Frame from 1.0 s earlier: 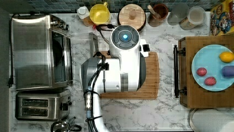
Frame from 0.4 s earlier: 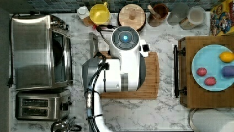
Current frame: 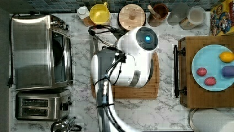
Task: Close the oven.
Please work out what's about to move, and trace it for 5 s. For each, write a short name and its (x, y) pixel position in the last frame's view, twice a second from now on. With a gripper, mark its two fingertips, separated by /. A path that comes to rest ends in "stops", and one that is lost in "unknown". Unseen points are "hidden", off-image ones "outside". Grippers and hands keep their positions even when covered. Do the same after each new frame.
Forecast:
glass toaster oven door: (84, 58) (84, 58) (84, 58) (84, 58) (84, 58) (84, 58) (84, 58) (84, 58) (82, 58) (77, 58) (65, 58)
gripper: (114, 56)/(110, 55) (120, 55)/(117, 54) (120, 57)/(117, 57) (106, 63)/(104, 62) (105, 62)/(103, 61) (103, 58)/(101, 58) (100, 58)/(97, 58) (100, 60)/(98, 60) (96, 59)/(94, 59) (88, 58)/(85, 58) (68, 54)/(65, 55)

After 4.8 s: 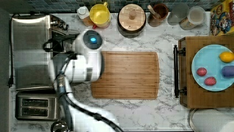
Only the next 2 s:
glass toaster oven door: (68, 58) (61, 59) (59, 59) stops
gripper: (76, 55)/(73, 56) (57, 56)/(54, 57) (47, 58)/(44, 59) (44, 59)/(40, 59) (43, 59)/(40, 59)

